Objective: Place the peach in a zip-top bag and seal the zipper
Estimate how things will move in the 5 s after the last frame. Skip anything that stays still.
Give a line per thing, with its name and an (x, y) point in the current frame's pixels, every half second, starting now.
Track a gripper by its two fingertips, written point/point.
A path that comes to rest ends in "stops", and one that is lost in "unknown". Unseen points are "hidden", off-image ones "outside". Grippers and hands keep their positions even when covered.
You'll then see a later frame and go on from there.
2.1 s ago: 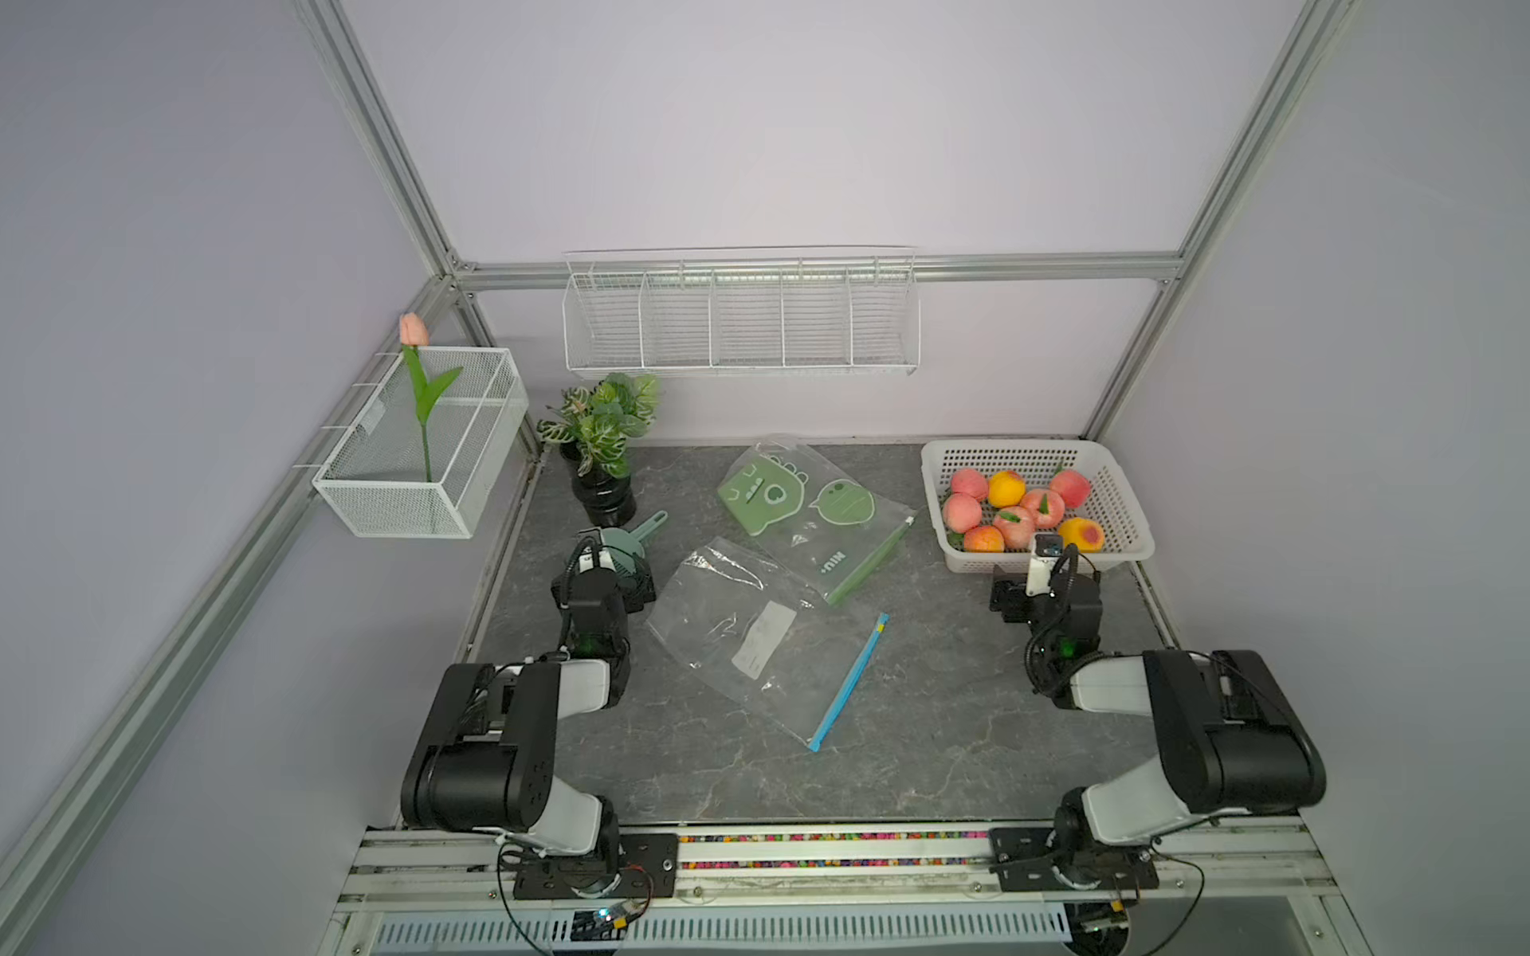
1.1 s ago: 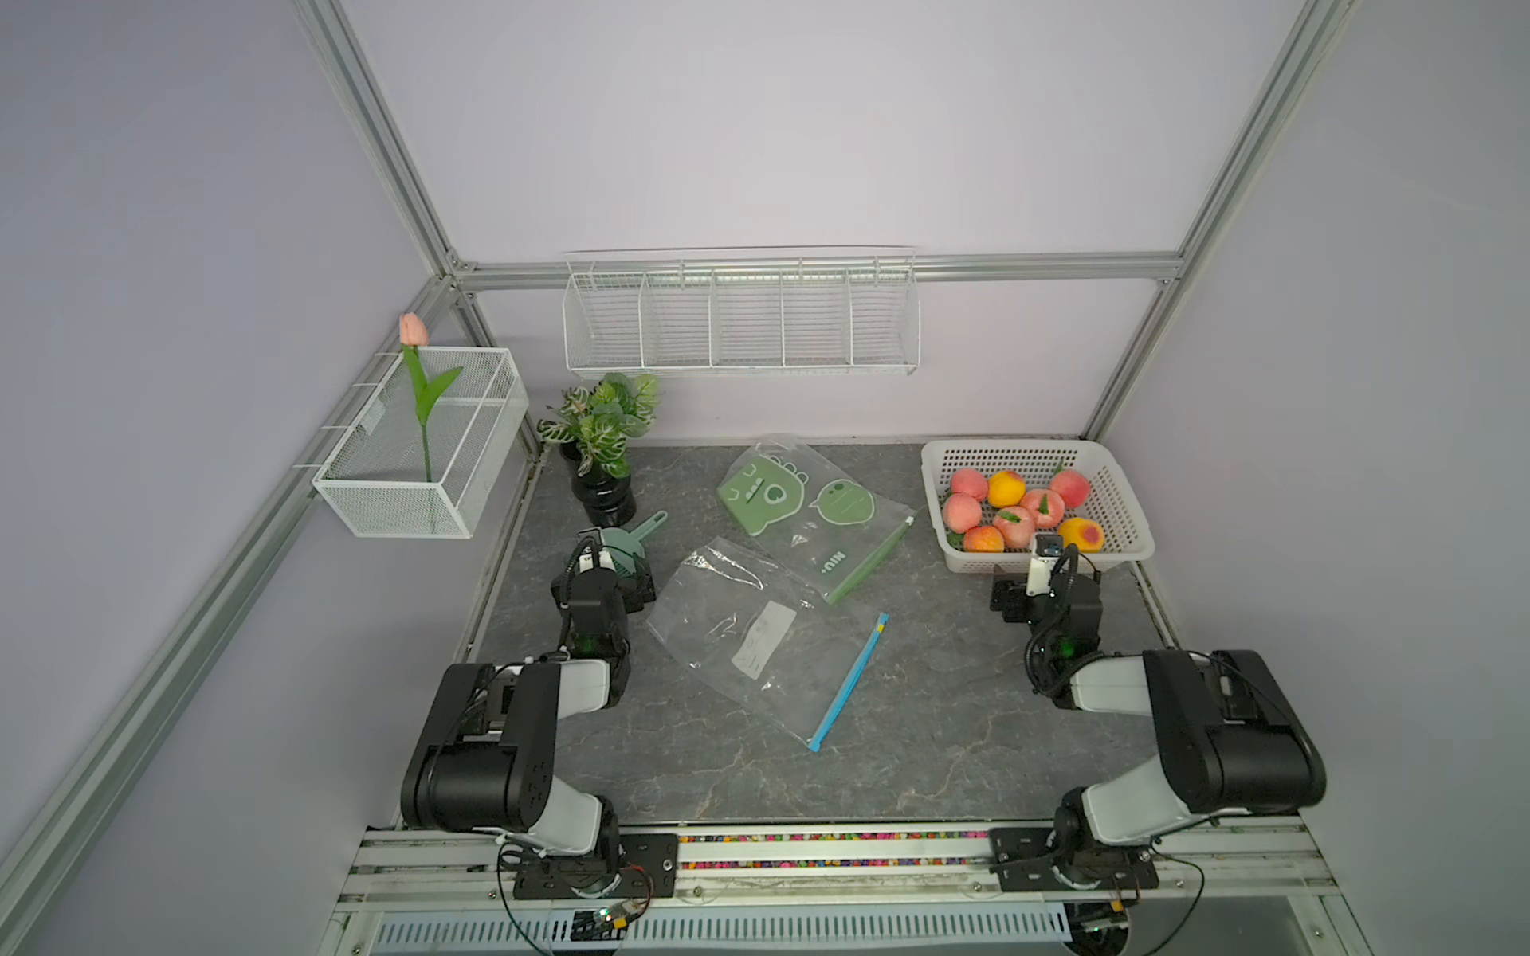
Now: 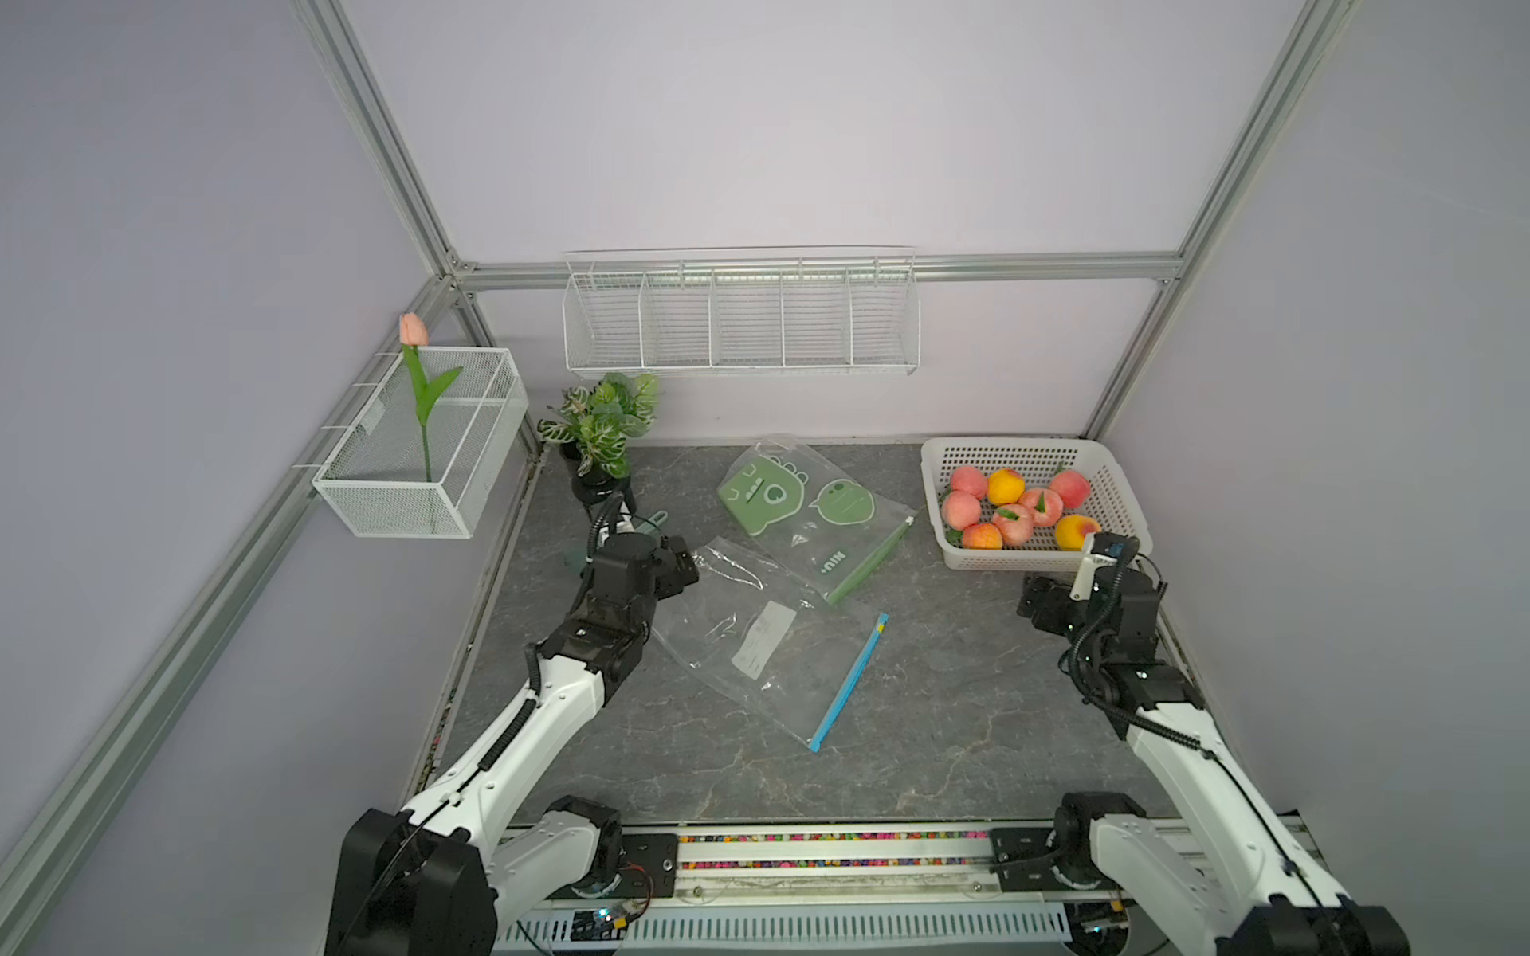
robot's left gripper: (619, 560)/(678, 540) (735, 527)/(791, 528) (821, 522)/(863, 543) (838, 535)/(869, 564) (843, 536)/(872, 566) (843, 546)/(867, 572) (857, 551)/(858, 552) (854, 530)/(854, 531) (857, 501)/(858, 501) (882, 498)/(883, 498) (873, 483)/(873, 483)
robot's right gripper: (1027, 575)/(1081, 590) (1005, 592)/(1055, 607) (999, 593)/(1048, 607) (999, 593)/(1047, 608) (998, 594)/(1047, 609) (998, 594)/(1046, 610) (997, 595)/(1046, 610) (972, 579)/(1017, 591) (913, 518)/(951, 529) (885, 504)/(916, 514) (879, 493)/(914, 499)

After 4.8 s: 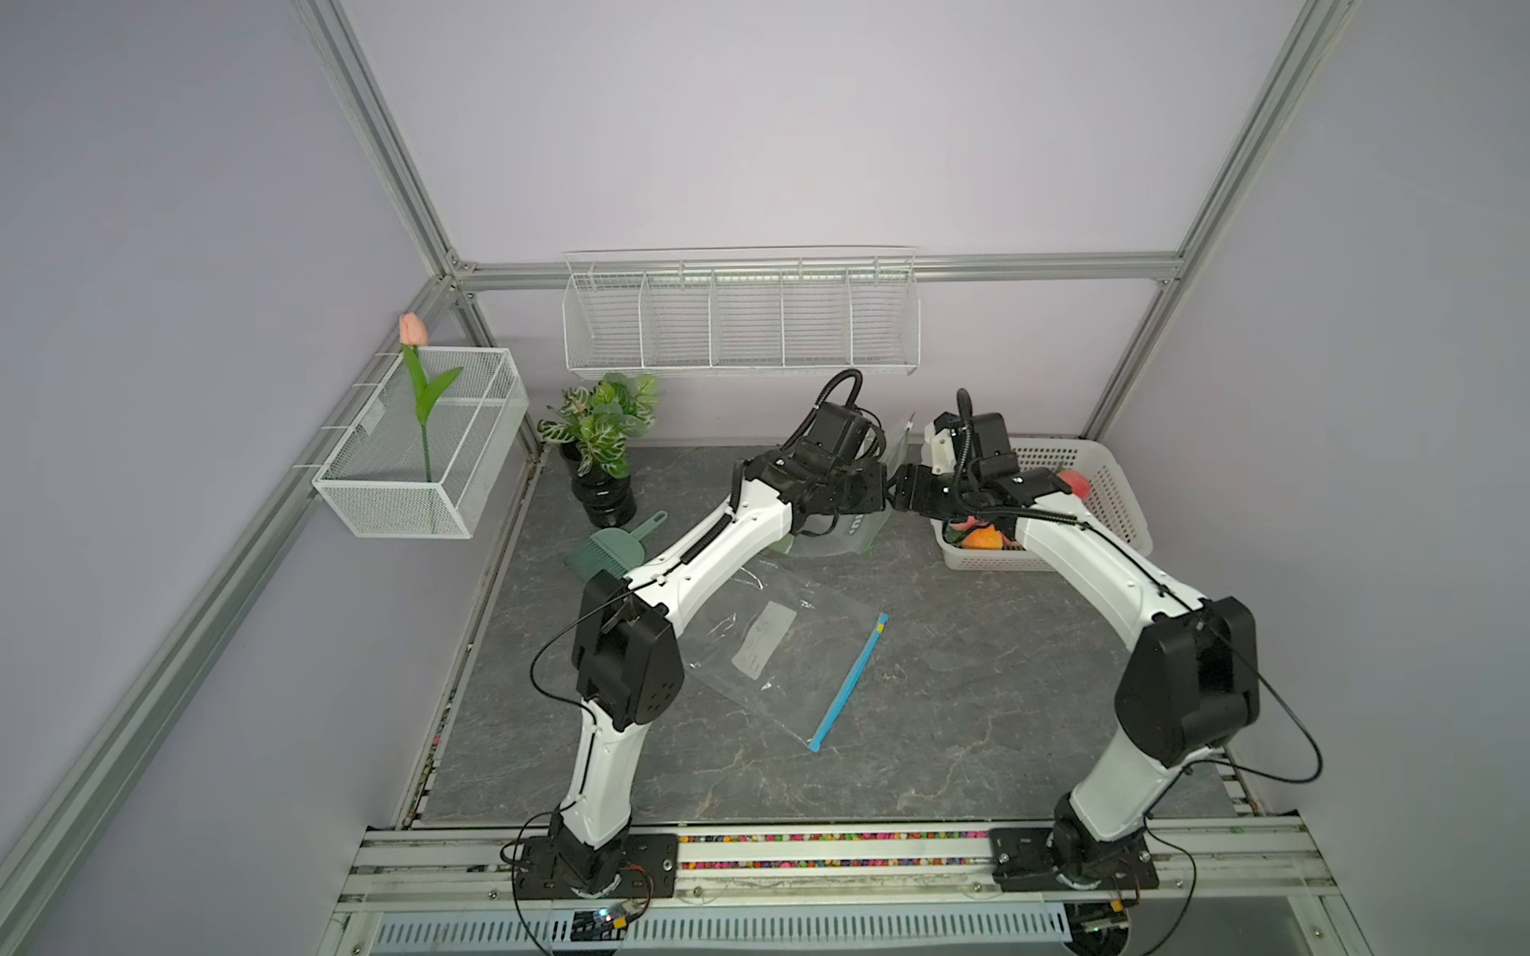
robot's left gripper: (879, 493)/(880, 493) (843, 462)/(843, 462) (842, 458)/(843, 457) (828, 451)/(829, 451) (827, 453)/(828, 453) stops
robot's right gripper: (884, 490)/(917, 498) (886, 496)/(925, 498) (873, 484)/(913, 485) (880, 506)/(920, 506) (871, 506)/(910, 507) (889, 464)/(927, 471) (953, 490)/(1001, 500) (967, 522)/(1011, 531) (961, 527)/(1002, 535) (962, 536)/(998, 543) (973, 518)/(1005, 527)

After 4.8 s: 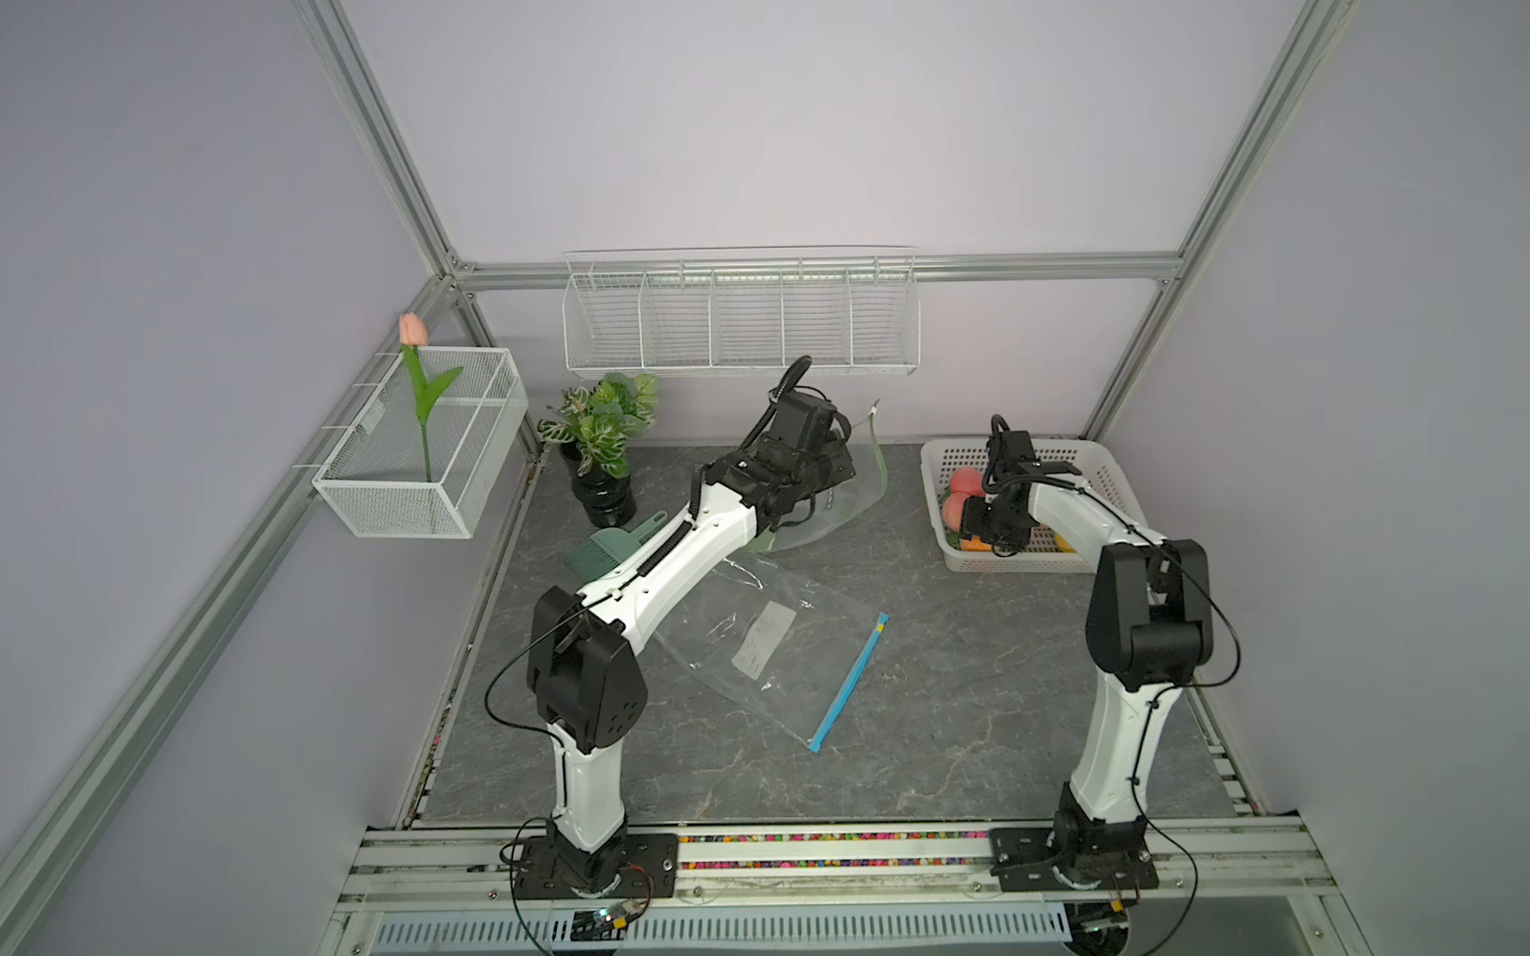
orange-red peach: (978, 538) (967, 493) (952, 452) (900, 456) (883, 475) (829, 502) (807, 503) stops
robot's right gripper: (965, 534)/(997, 541) (985, 482)/(1017, 493) (942, 443)/(970, 448) (888, 447)/(914, 447) (873, 460)/(902, 460) (874, 466)/(912, 465) (880, 466)/(920, 465) (943, 461)/(989, 471) (961, 496)/(1000, 511) (951, 497)/(988, 512) (947, 500)/(982, 513)

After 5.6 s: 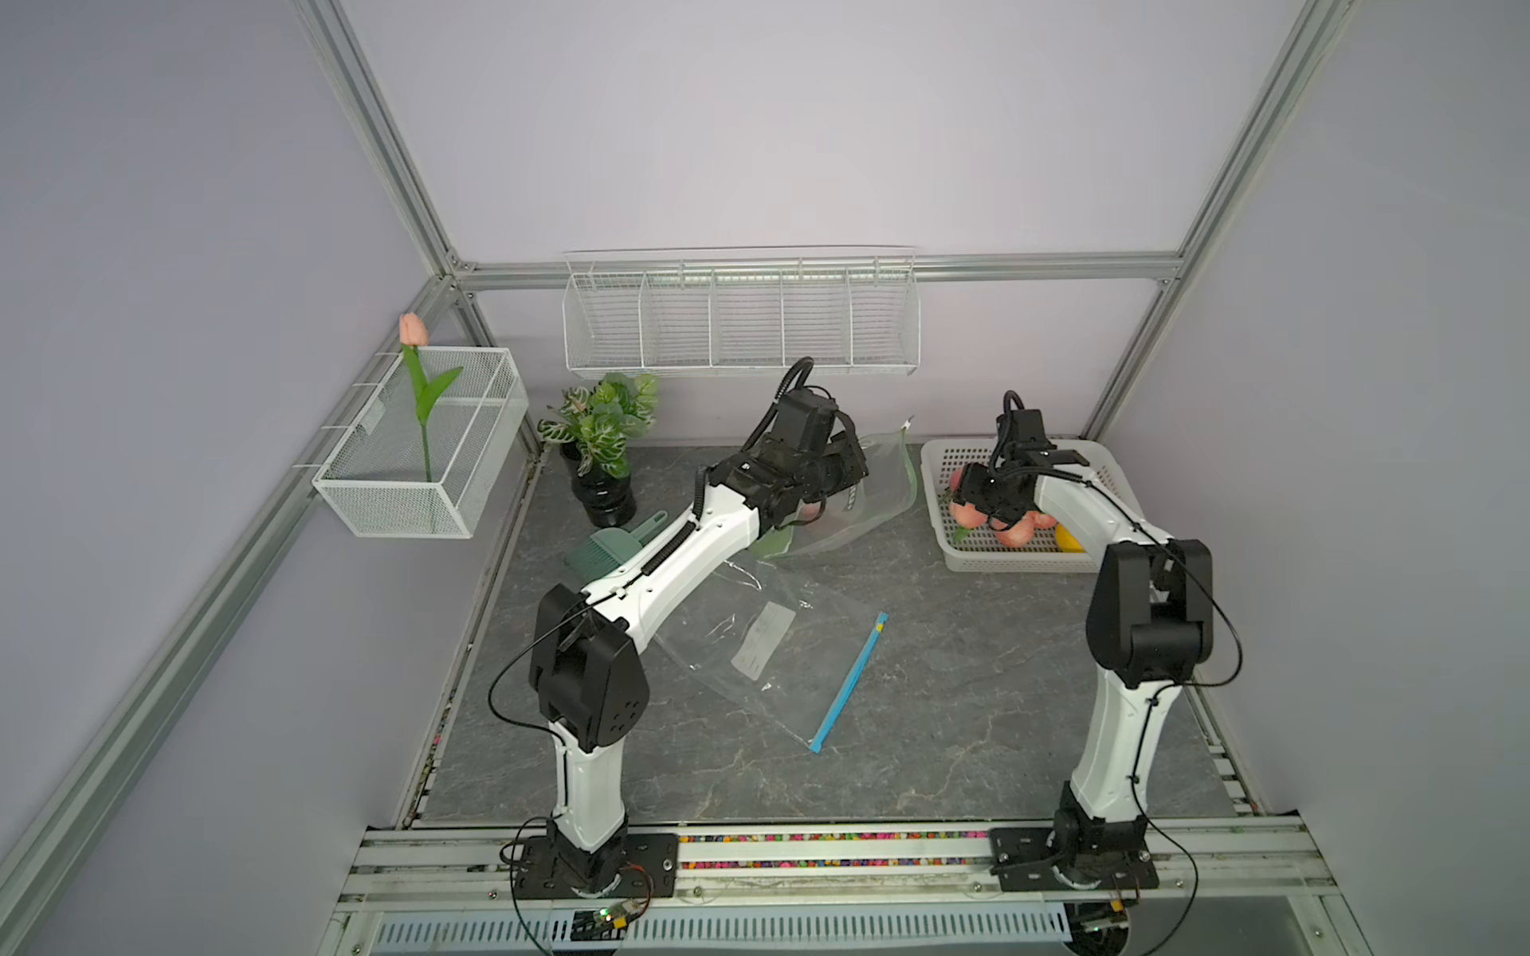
pink peach with leaf: (968, 509) (990, 473) (932, 459) (901, 471) (852, 495) (812, 513) stops
robot's right gripper: (956, 494)/(988, 507) (974, 458)/(1007, 473) (925, 443)/(955, 450) (890, 457)/(920, 461) (887, 463)/(922, 466) (885, 464)/(925, 468) (897, 465)/(938, 468) (971, 463)/(1019, 477) (988, 486)/(1032, 503) (987, 503)/(1032, 521) (990, 503)/(1034, 522)

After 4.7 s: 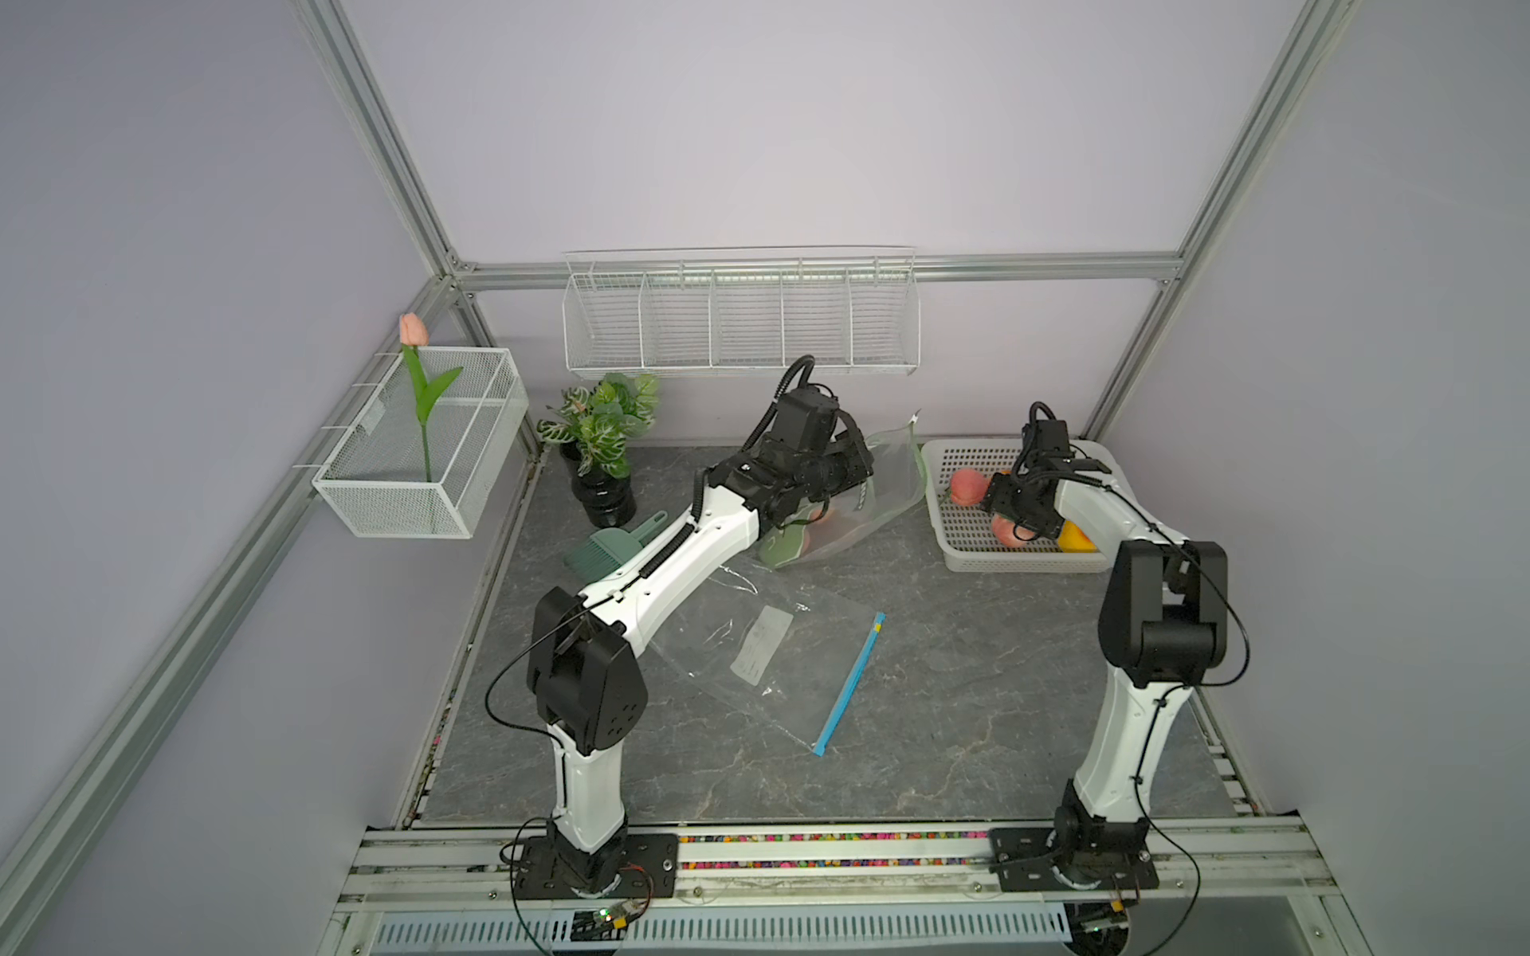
pink peach with leaf: (1014, 526) (1006, 525) (1006, 524) (1011, 519) (1021, 461) (968, 440) (915, 454) (880, 481) (825, 523) stops
robot's right gripper: (990, 504)/(1035, 523) (990, 505)/(1032, 523) (991, 513)/(1026, 528) (997, 506)/(1031, 522) (1006, 453)/(1041, 469) (955, 433)/(988, 440) (900, 452)/(931, 453) (882, 470)/(918, 470) (882, 473)/(922, 472) (896, 469)/(939, 469) (961, 459)/(1010, 472)

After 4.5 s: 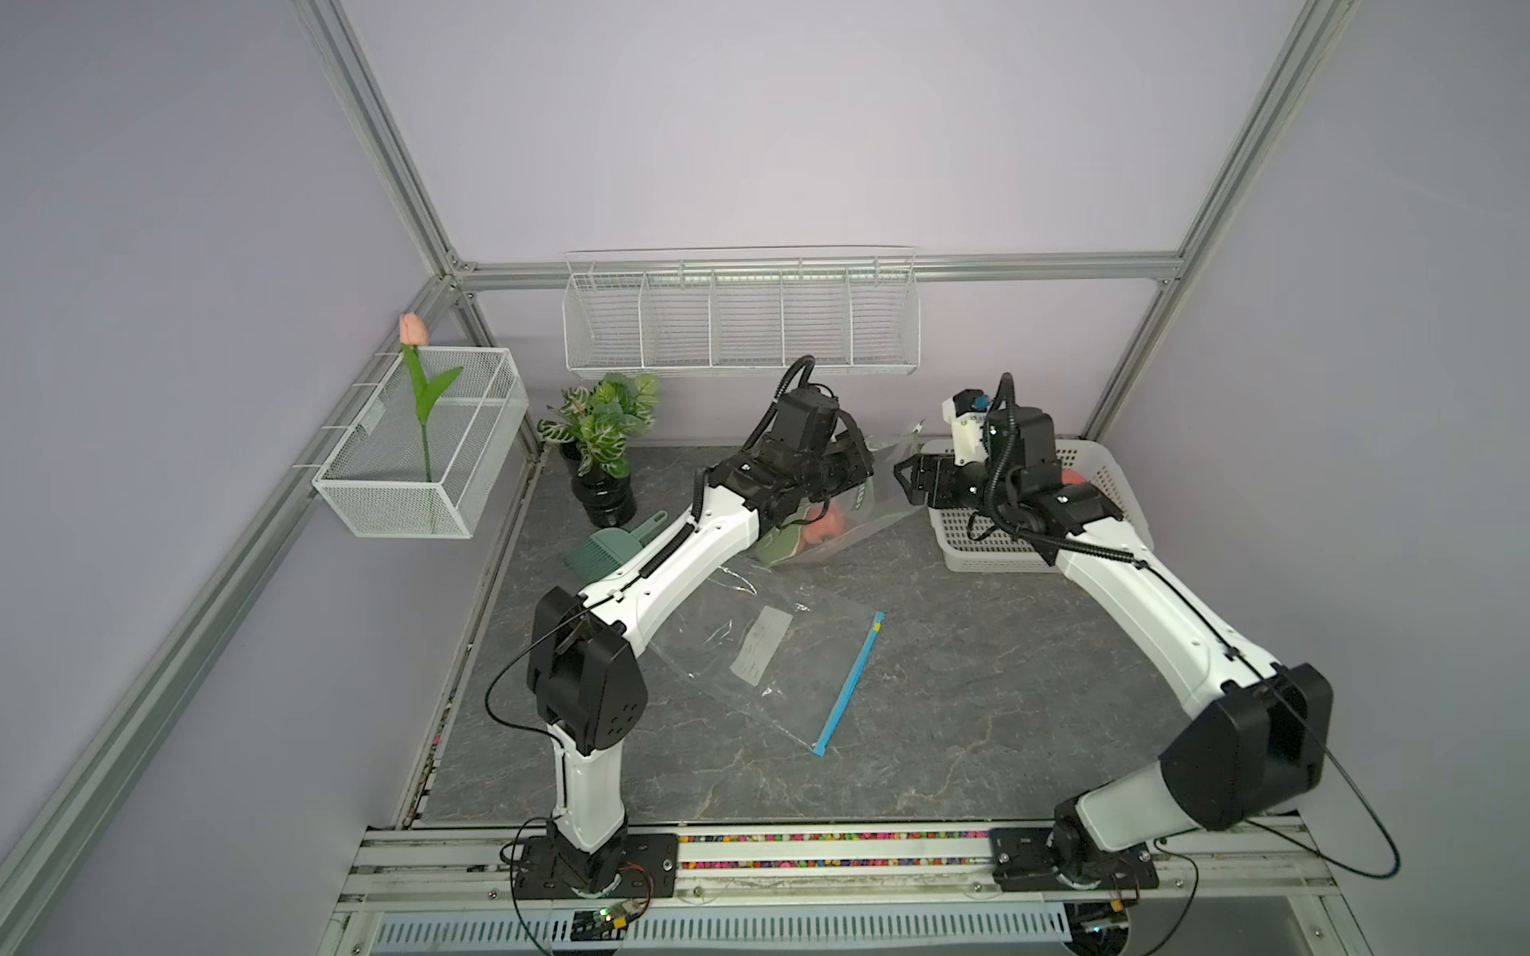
reddish-pink peach: hidden hidden (968, 485) (968, 485) (966, 487) (968, 488) (969, 489) (975, 497) (984, 466) (966, 450) (924, 465)
robot's right gripper: (896, 469)/(939, 469) (961, 459)/(1010, 472) (969, 466)/(1012, 482) (956, 470)/(994, 485) (952, 471)/(991, 484) (951, 478)/(991, 491) (956, 481)/(989, 492) (961, 489)/(993, 501) (975, 462)/(1008, 476) (950, 445)/(982, 452) (906, 465)/(936, 467)

